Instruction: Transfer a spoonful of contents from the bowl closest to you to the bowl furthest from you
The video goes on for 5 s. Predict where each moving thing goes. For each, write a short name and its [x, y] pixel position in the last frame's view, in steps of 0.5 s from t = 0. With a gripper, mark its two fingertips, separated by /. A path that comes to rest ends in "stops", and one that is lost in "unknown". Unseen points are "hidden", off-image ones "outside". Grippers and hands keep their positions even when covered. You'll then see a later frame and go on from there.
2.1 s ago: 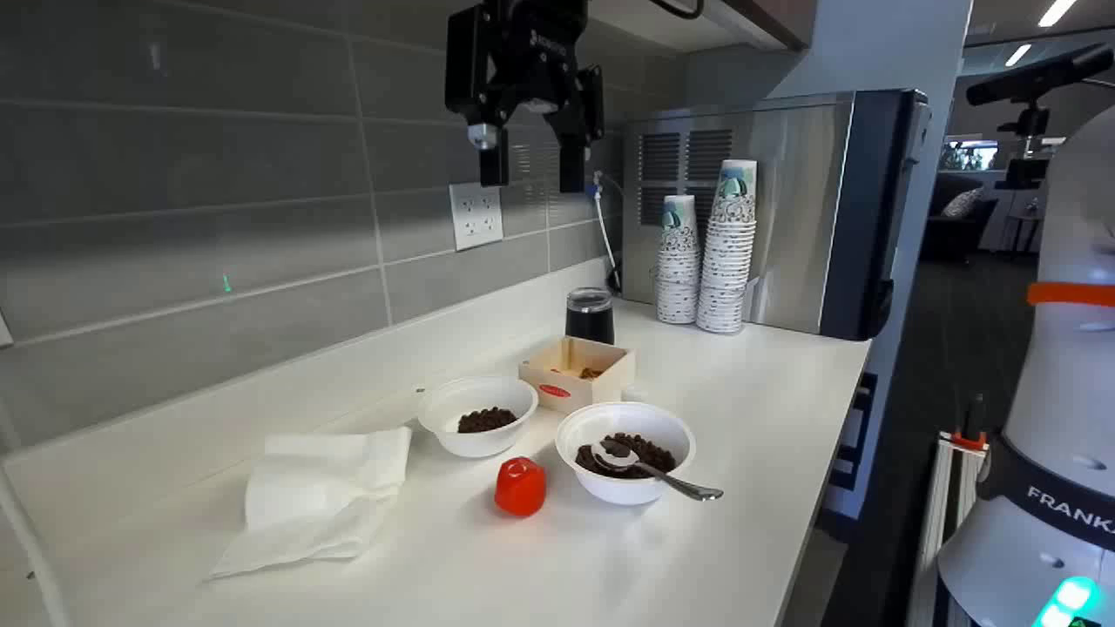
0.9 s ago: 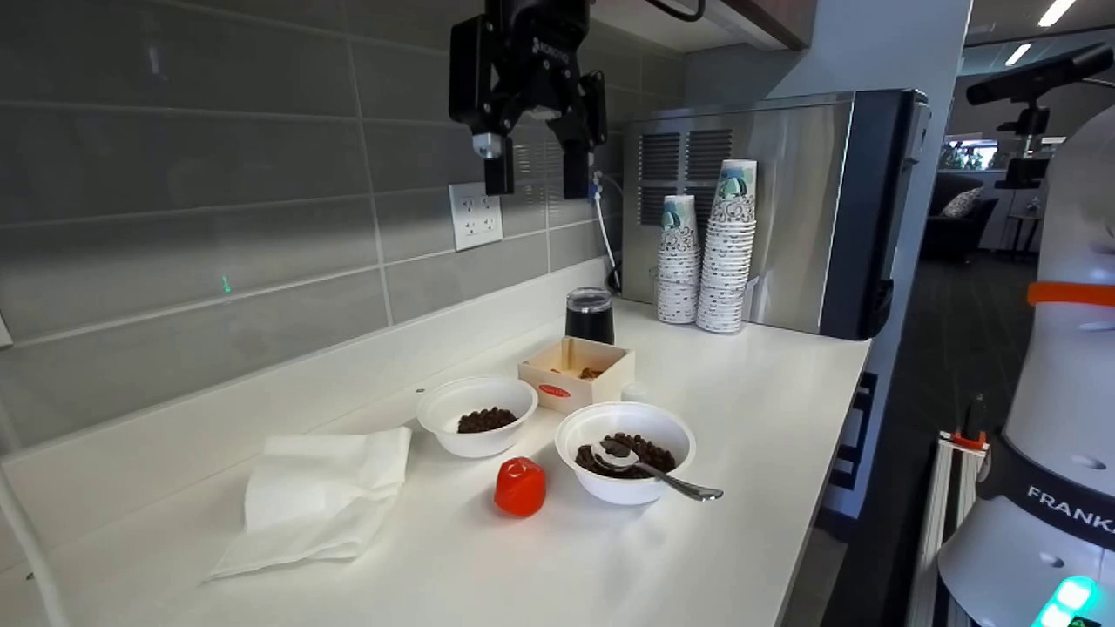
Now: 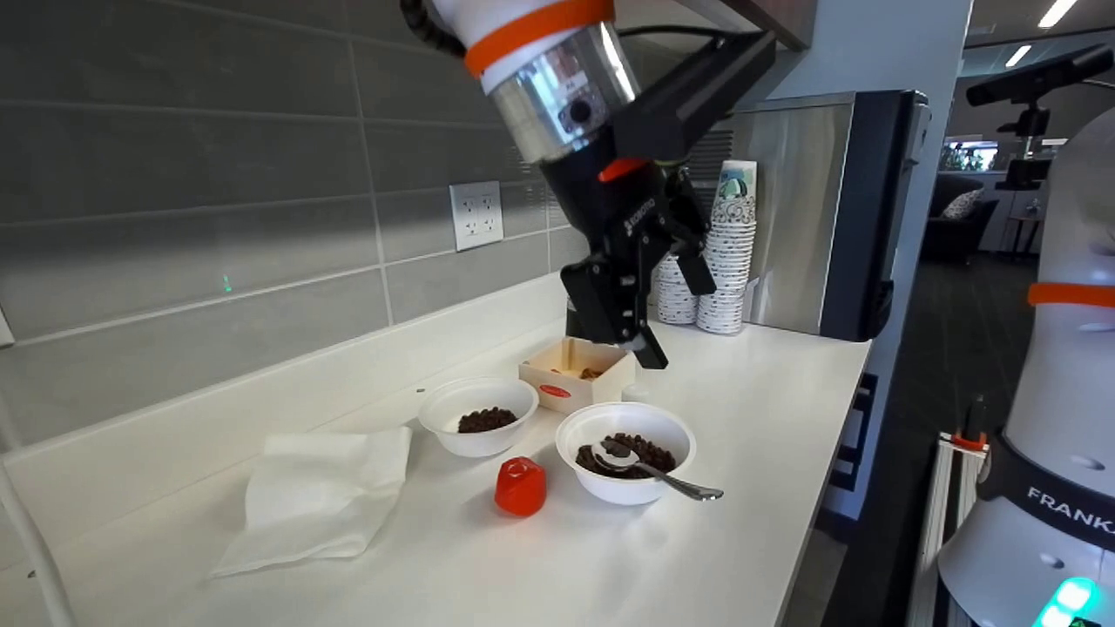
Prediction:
metal spoon: [655, 472] [655, 472] [655, 472] [655, 472] [655, 472] [655, 472] [660, 471] [672, 458] [659, 442] [653, 449] [661, 468]
gripper: [701, 293]/[657, 361] [699, 352]/[668, 428] [711, 405]/[686, 491] [715, 440]/[693, 534] [707, 448]/[685, 537] [700, 471]/[689, 513] [699, 488]/[697, 494] [712, 481]/[711, 486] [710, 441]/[709, 446] [690, 463]/[688, 467] [694, 497]/[692, 501]

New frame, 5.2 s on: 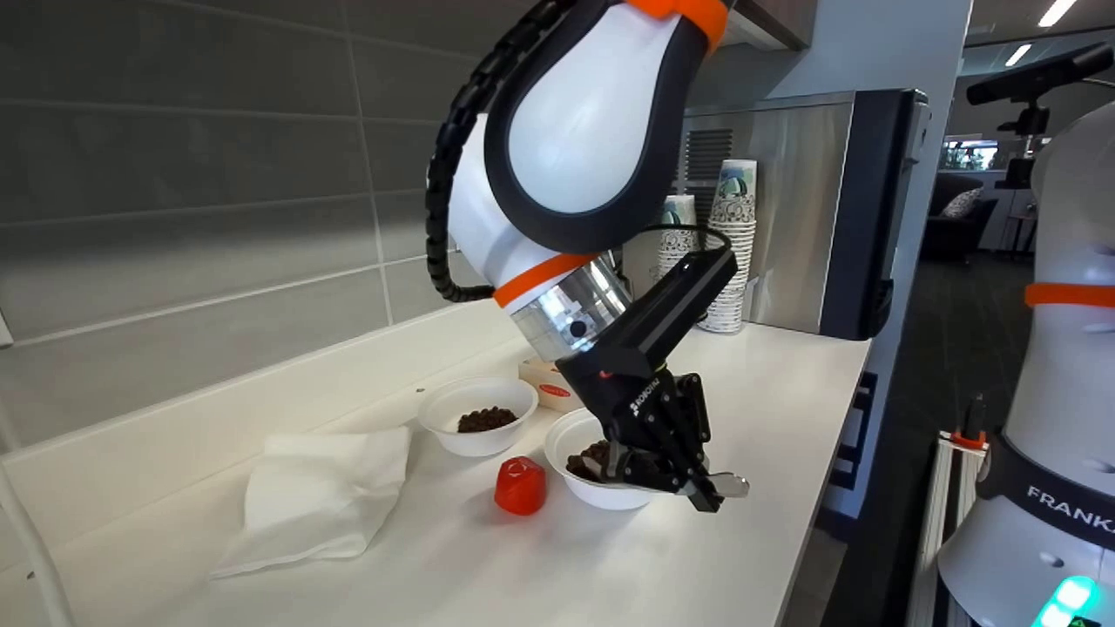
metal spoon: [664, 475] [692, 470] [718, 462] [737, 444] [748, 429] [753, 418] [750, 403] [737, 383] [704, 366] [652, 354] [583, 357]
white bowl of dark beans: [613, 458] [637, 454] [660, 448] [677, 435] [685, 430] stops
gripper: [711, 499]/[709, 503] [745, 496]/[744, 500] [770, 480]/[769, 484] [786, 459]/[786, 463] [795, 428]/[795, 432] [797, 417]/[798, 421] [795, 393]/[795, 397] [784, 374]/[784, 379] [761, 360]/[761, 364] [702, 342]/[702, 346] [633, 342]/[633, 346]

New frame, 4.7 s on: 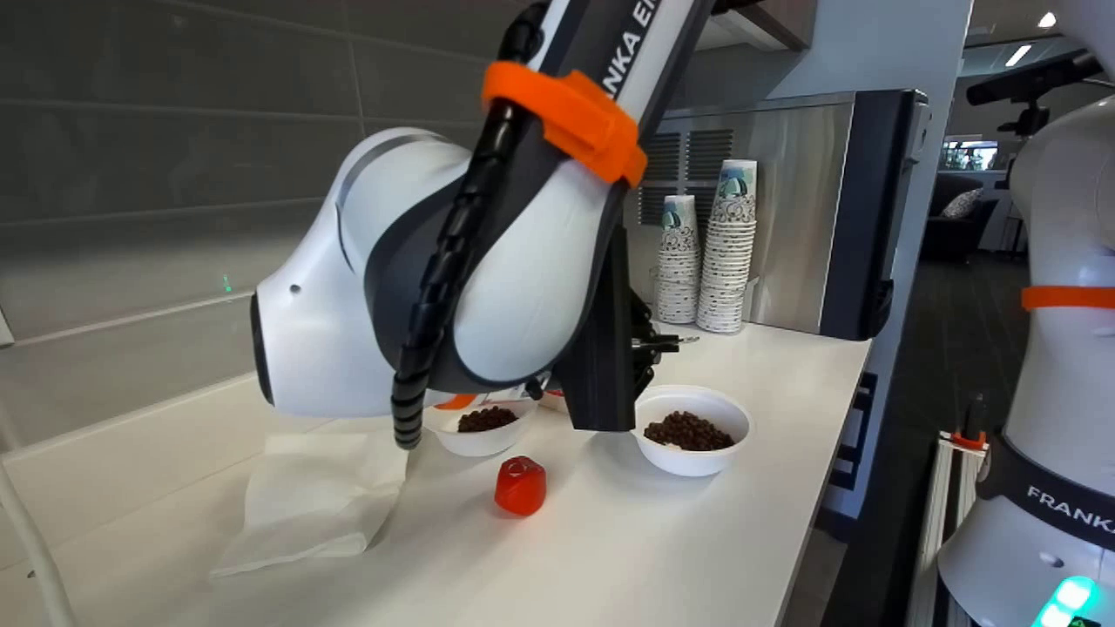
metal spoon: [617, 350] [553, 363] [524, 377] [515, 390] [512, 399] [510, 405] [505, 413] [509, 411] [560, 387] [640, 355] [667, 329]
gripper: [668, 340]/[668, 344] [607, 349]/[607, 353] [582, 365]/[583, 369] [568, 387]/[568, 391] [572, 414]/[571, 419] [569, 420]/[568, 423] [549, 433]/[548, 436] [548, 437]/[546, 440] [597, 406]/[595, 410] [695, 370]/[693, 375] [713, 337]/[711, 341]

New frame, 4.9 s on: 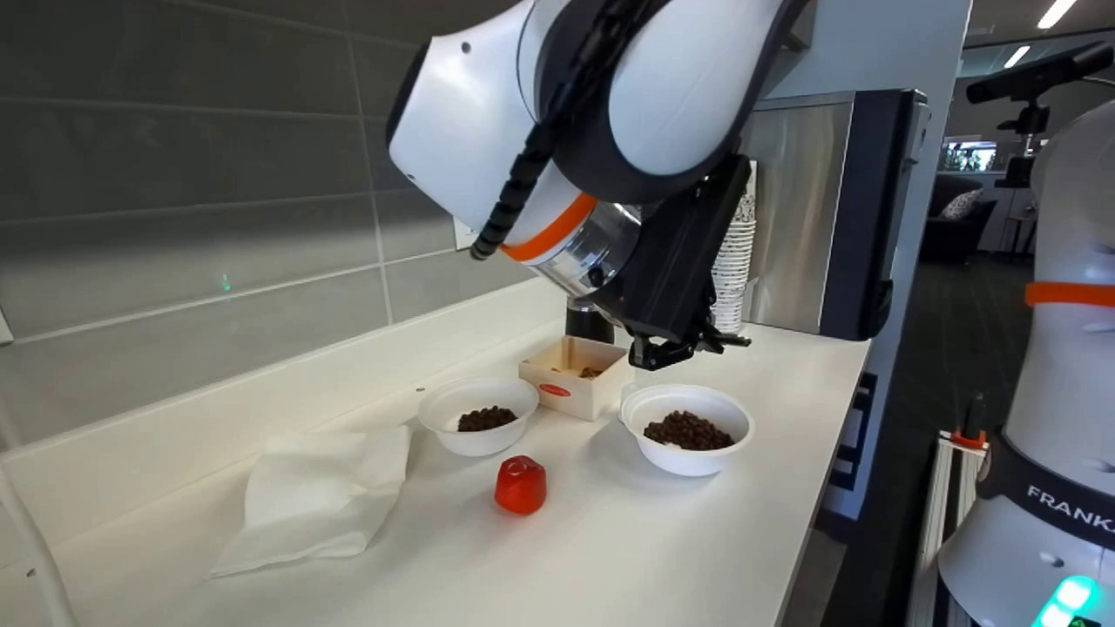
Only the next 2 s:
metal spoon: [669, 329] [656, 331] [638, 340] [619, 349] [603, 357]
gripper: [715, 342]/[714, 346] [702, 340]/[701, 343] [675, 363]/[673, 366] [645, 363]/[643, 366] [655, 355]/[639, 381]

